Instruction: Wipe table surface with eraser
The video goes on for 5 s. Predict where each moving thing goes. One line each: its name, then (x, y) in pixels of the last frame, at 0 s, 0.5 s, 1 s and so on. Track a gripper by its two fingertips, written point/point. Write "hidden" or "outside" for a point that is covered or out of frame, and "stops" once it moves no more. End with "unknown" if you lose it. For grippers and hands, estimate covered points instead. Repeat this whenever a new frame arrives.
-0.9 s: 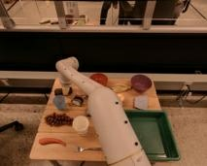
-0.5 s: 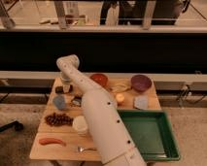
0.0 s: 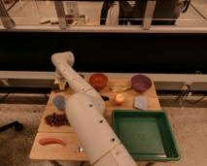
black eraser: (60, 86) (57, 89) (58, 92) (63, 91) (64, 90) (63, 89) (62, 90) (63, 91) (64, 92) (65, 91) (63, 90)
robot's right gripper: (59, 85)/(59, 84) (57, 88)/(56, 87) (57, 90)/(57, 89) (62, 90)/(62, 89) (65, 90)/(65, 89) (62, 87)/(62, 86) (60, 88)/(60, 87) (60, 91)/(60, 90) (63, 91)/(63, 90) (64, 89)/(63, 88) (63, 88)/(63, 87)

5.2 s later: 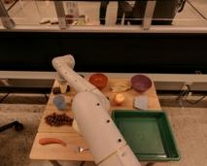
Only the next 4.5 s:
robot's right gripper: (60, 88)/(60, 88) (58, 90)/(57, 89) (61, 91)/(61, 90) (63, 91)/(63, 90) (63, 89)/(63, 88) (63, 89)/(63, 88) (61, 90)/(61, 88) (59, 91)/(59, 88) (60, 93)/(58, 85) (60, 97)/(57, 82)

